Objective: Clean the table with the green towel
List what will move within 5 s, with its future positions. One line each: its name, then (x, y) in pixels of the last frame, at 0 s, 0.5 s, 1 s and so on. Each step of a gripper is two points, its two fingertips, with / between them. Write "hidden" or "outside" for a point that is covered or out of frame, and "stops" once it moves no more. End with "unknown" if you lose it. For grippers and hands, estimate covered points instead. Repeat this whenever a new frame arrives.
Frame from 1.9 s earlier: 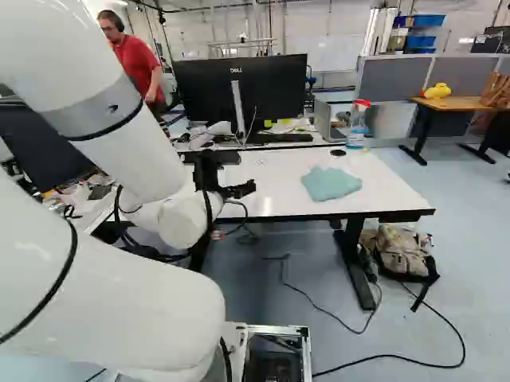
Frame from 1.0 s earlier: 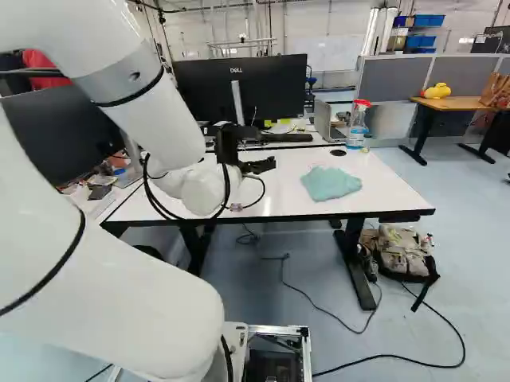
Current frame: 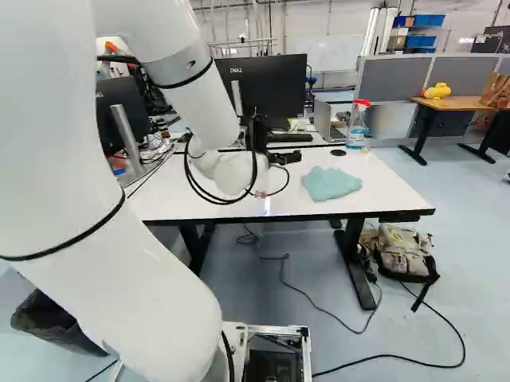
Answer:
green towel: (331, 183) (331, 183) (331, 183) (331, 183) (331, 183) (331, 183) (331, 183) (331, 183) (331, 182) (331, 181) (330, 173)
robot's right gripper: (267, 150)/(300, 154) (280, 148)/(313, 152) (293, 146)/(326, 151) (305, 150)/(337, 156) (315, 159)/(348, 166) (315, 168)/(347, 177) (312, 177)/(344, 186) (316, 178)/(340, 185) (327, 182)/(330, 183) (328, 175)/(331, 176) (328, 166)/(332, 167)

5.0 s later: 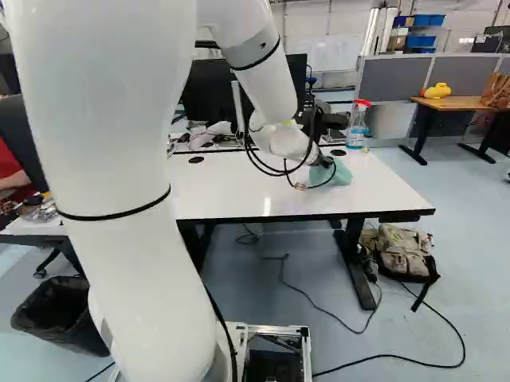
green towel: (330, 173) (321, 160) (319, 158) (318, 157) (316, 157) (314, 165) (313, 169) (312, 169) (314, 169) (322, 167) (332, 164)
robot's right gripper: (328, 166)/(332, 167) (321, 154)/(325, 155) (319, 149)/(322, 149) (317, 146)/(320, 146) (316, 152)/(319, 153) (313, 162)/(316, 162) (311, 167)/(315, 168) (311, 169)/(314, 170) (311, 170)/(315, 170) (321, 168)/(324, 168) (331, 165)/(335, 166)

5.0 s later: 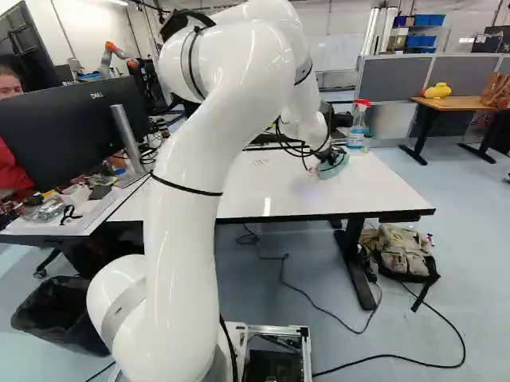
green towel: (332, 164) (333, 162) (324, 162) (314, 164) (315, 166) (316, 168) (325, 166) (333, 163) (330, 161) (321, 160) (314, 160)
robot's right gripper: (331, 165)/(335, 166) (329, 162)/(332, 162) (319, 162)/(322, 163) (309, 164)/(312, 165) (305, 169)/(308, 169) (313, 170)/(317, 171) (324, 168)/(327, 168) (331, 164)/(334, 164) (326, 159)/(329, 160) (315, 157)/(318, 157) (307, 158)/(310, 159)

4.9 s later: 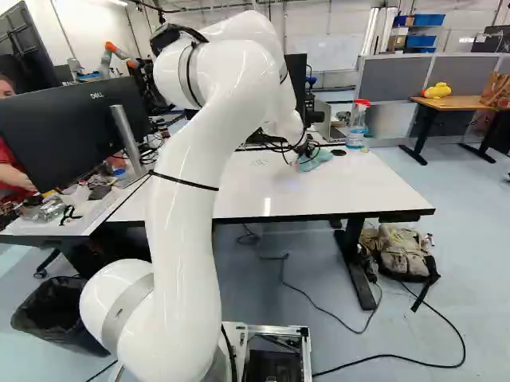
green towel: (315, 159) (313, 161) (312, 163) (310, 166) (310, 170) (310, 174) (310, 179) (308, 173) (305, 163) (303, 153) (303, 149)
robot's right gripper: (308, 158)/(311, 158) (303, 162)/(306, 162) (305, 167)/(309, 167) (309, 165)/(312, 166) (309, 165)/(312, 165) (308, 171)/(312, 171) (309, 175)/(313, 176) (309, 172)/(312, 172) (303, 158)/(307, 158) (302, 148)/(306, 148) (302, 143)/(306, 144)

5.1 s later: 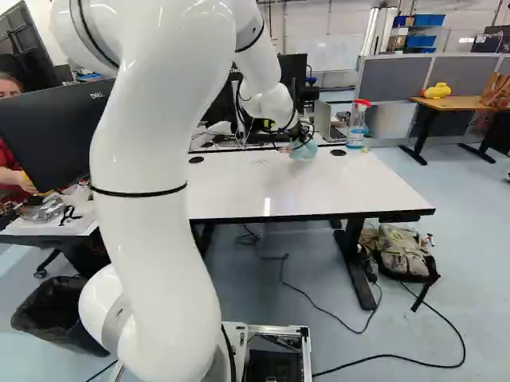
green towel: (303, 148) (304, 152) (305, 155) (306, 160) (305, 161) (305, 162) (309, 162) (320, 160) (326, 158) (322, 159) (316, 162)
robot's right gripper: (303, 142)/(306, 143) (305, 143)/(309, 143) (305, 150)/(308, 150) (304, 156)/(307, 157) (304, 160)/(307, 160) (304, 161)/(307, 162) (309, 161)/(313, 162) (320, 160)/(323, 161) (326, 158)/(329, 158) (319, 158)/(322, 159) (313, 162)/(316, 163)

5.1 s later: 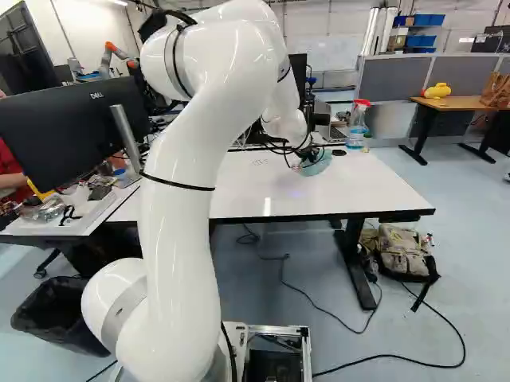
green towel: (315, 163) (310, 166) (317, 166) (324, 164) (326, 161) (321, 161) (316, 165) (312, 168) (312, 167) (314, 169) (316, 176)
robot's right gripper: (312, 163)/(315, 164) (307, 168)/(310, 169) (314, 168)/(318, 169) (323, 165)/(326, 165) (323, 160)/(326, 161) (315, 161)/(318, 162) (310, 166)/(314, 167) (308, 170)/(311, 170) (308, 165)/(312, 165) (313, 165)/(316, 166) (316, 171)/(319, 172)

